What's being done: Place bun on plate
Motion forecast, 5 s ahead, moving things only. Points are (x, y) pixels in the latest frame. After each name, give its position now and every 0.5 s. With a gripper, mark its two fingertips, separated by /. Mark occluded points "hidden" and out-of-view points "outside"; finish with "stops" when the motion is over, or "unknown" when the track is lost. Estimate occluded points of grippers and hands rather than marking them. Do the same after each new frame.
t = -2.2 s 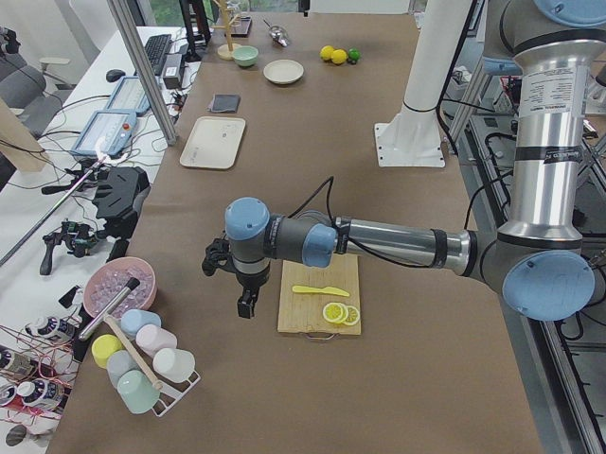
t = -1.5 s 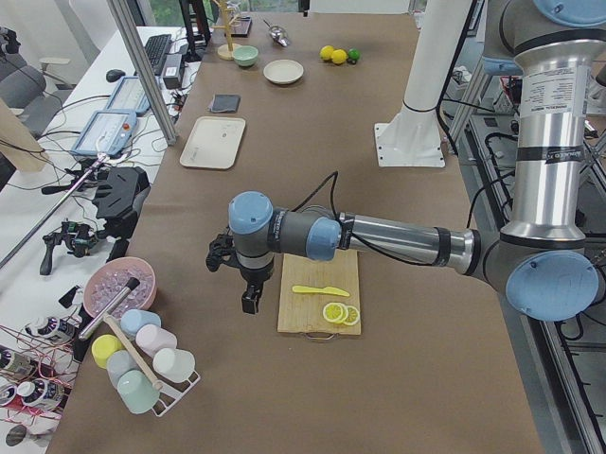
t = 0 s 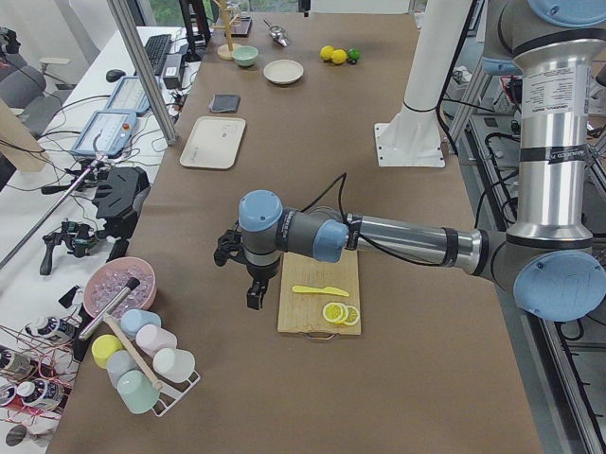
round cream plate: (283, 71) (283, 71) (283, 71) (283, 71) (283, 71) (283, 71) (283, 71) (283, 71) (283, 71) (284, 81) (284, 93)
robot's right gripper: (307, 16)/(305, 7) (308, 16)/(306, 7) (309, 17)/(307, 10) (310, 20)/(308, 14) (303, 27)/(299, 22) (290, 45)/(287, 40) (286, 60)/(284, 55) (285, 61)/(285, 57) (285, 62)/(285, 58) (286, 62)/(286, 62) (280, 67)/(280, 66)

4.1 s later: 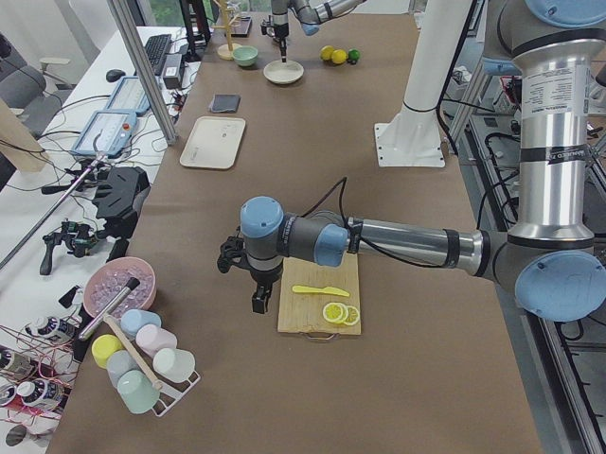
round cream plate: (283, 71) (284, 83) (284, 96) (285, 109) (293, 121) (300, 134) (300, 138) (300, 142) stops
small pale bun: hidden hidden hidden hidden hidden (321, 250) (320, 249) (319, 249) (315, 240) (310, 226) (306, 212)
robot's left gripper: (264, 310)/(274, 280) (263, 310)/(274, 280) (261, 304)/(271, 274) (276, 290)/(278, 260) (300, 279)/(300, 252) (315, 268)/(313, 243) (318, 262)/(317, 239) (319, 261)/(319, 239) (320, 260)/(320, 247) (319, 254)/(319, 247) (309, 223)/(309, 216)
robot's right gripper: (286, 62)/(285, 59) (286, 63)/(286, 63) (279, 71)/(280, 71) (289, 97)/(289, 96) (299, 114)/(300, 114) (304, 122)/(304, 121) (304, 128)/(304, 128) (296, 125)/(298, 119) (292, 118)/(296, 112) (289, 112)/(293, 106) (288, 102)/(292, 95)

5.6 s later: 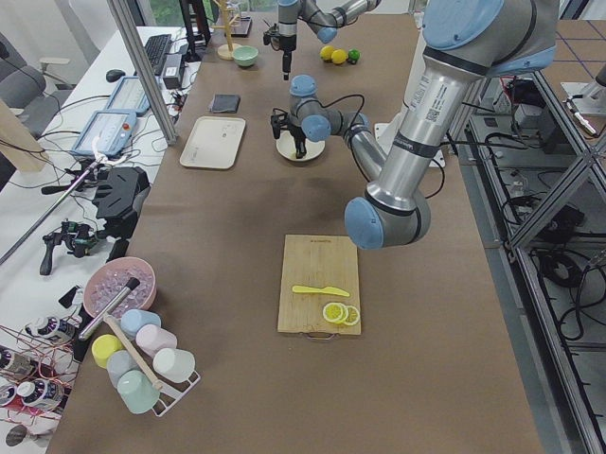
robot's left gripper: (299, 160)/(298, 155) (299, 146)/(298, 141) (301, 149)/(300, 143) (302, 149)/(299, 138) (294, 148)/(293, 134) (257, 176)/(264, 160) (230, 256)/(244, 232) (243, 296)/(253, 267) (245, 301)/(255, 271) (251, 307)/(261, 276) (254, 308)/(263, 277)
robot's right gripper: (286, 80)/(289, 73) (290, 72)/(290, 64) (291, 70)/(292, 62) (292, 70)/(293, 62) (291, 65)/(292, 58) (290, 50)/(288, 42) (290, 30)/(287, 22) (298, 19)/(294, 12) stops

